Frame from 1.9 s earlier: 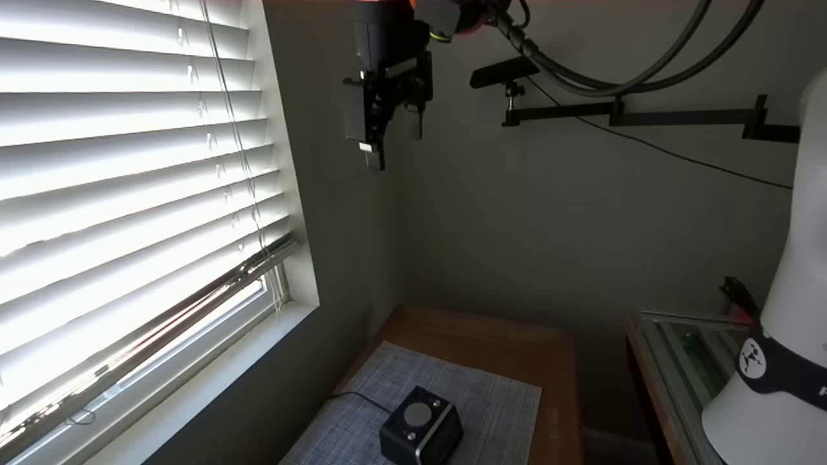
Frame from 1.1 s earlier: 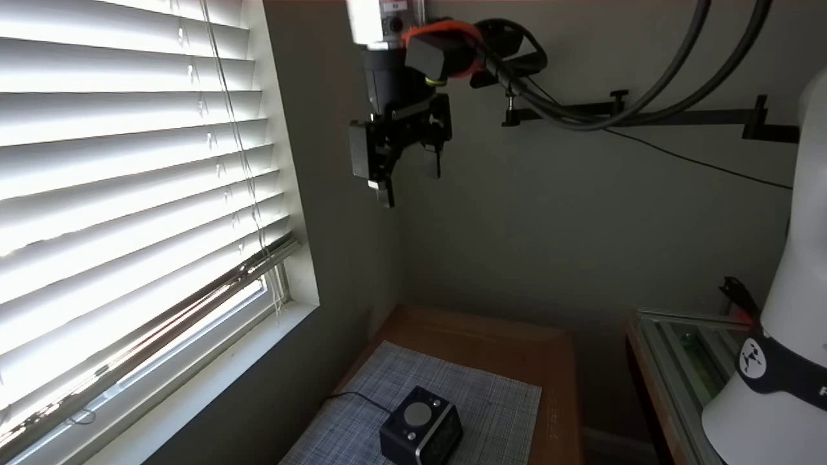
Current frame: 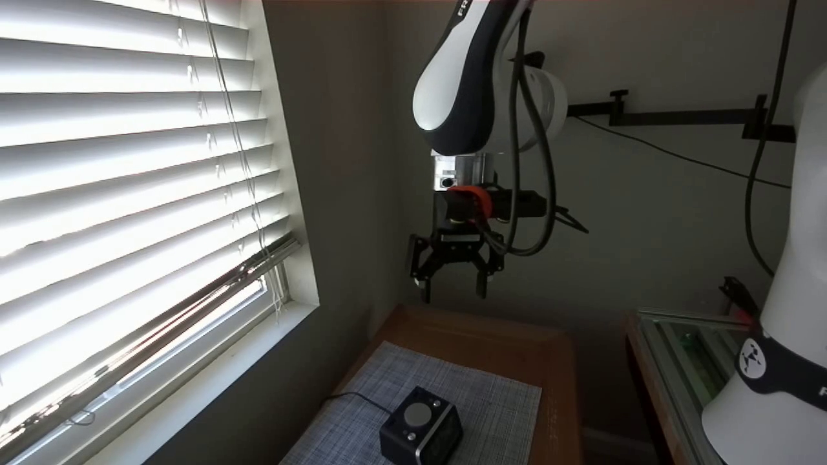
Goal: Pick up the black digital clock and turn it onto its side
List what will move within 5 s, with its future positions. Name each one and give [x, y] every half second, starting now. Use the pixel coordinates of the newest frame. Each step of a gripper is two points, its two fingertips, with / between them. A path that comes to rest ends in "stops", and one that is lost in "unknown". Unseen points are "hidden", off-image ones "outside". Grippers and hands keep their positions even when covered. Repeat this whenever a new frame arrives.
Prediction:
gripper: [479, 297]/[428, 302] [479, 300]/[427, 304] [480, 323]/[425, 322] [478, 355]/[422, 341] [474, 379]/[421, 359] [473, 405]/[420, 386] [464, 408]/[415, 387] [463, 415]/[414, 392] [462, 419]/[414, 396] [455, 417]/[416, 397] [455, 416]/[415, 397]

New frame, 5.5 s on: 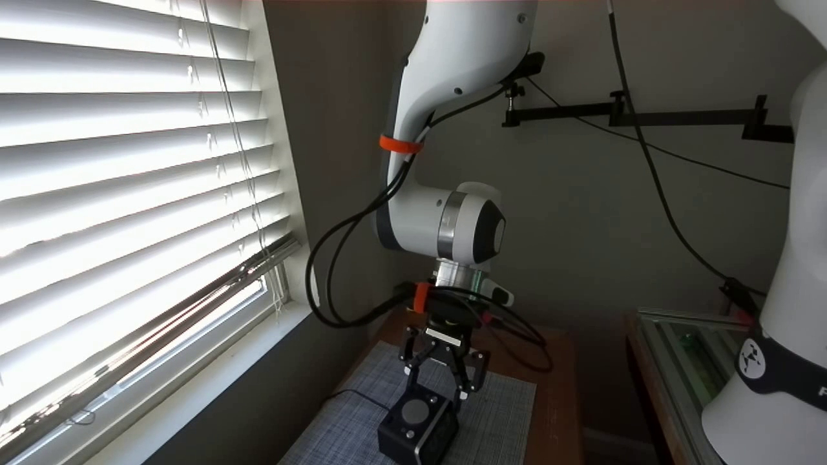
black digital clock: [417, 426] [418, 419] [418, 411] [418, 407] [415, 412] [412, 416] [407, 419] [402, 422] [400, 425] [399, 427] [397, 433]
gripper: [453, 412]/[413, 393] [452, 394]/[411, 377] [452, 380]/[409, 367] [445, 378]/[401, 369] [441, 381]/[396, 374] [437, 386]/[391, 380] [431, 391]/[385, 385] [423, 395]/[377, 390] [419, 398]/[372, 394] [418, 400]/[371, 396] [416, 406]/[368, 404]

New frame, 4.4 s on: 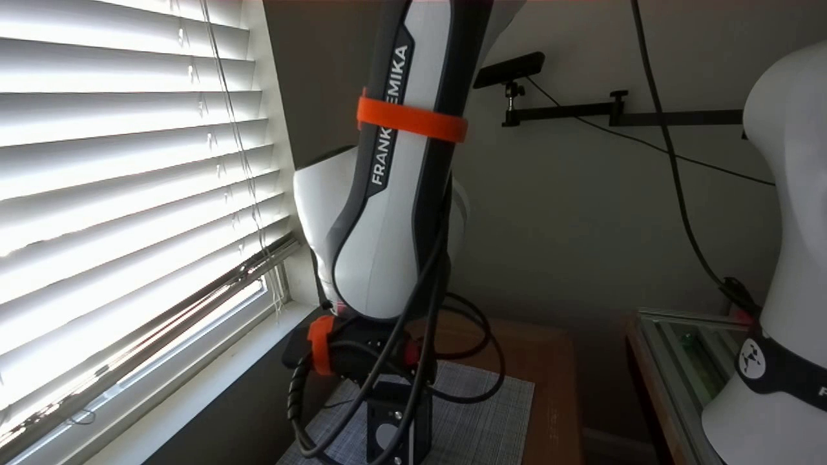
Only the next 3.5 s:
gripper: [419, 398]/[372, 395] [417, 404]/[368, 402] [414, 413]/[365, 411] [413, 407]/[354, 404] [401, 371]/[340, 376] [417, 329]/[359, 353] [429, 301]/[378, 334] unknown

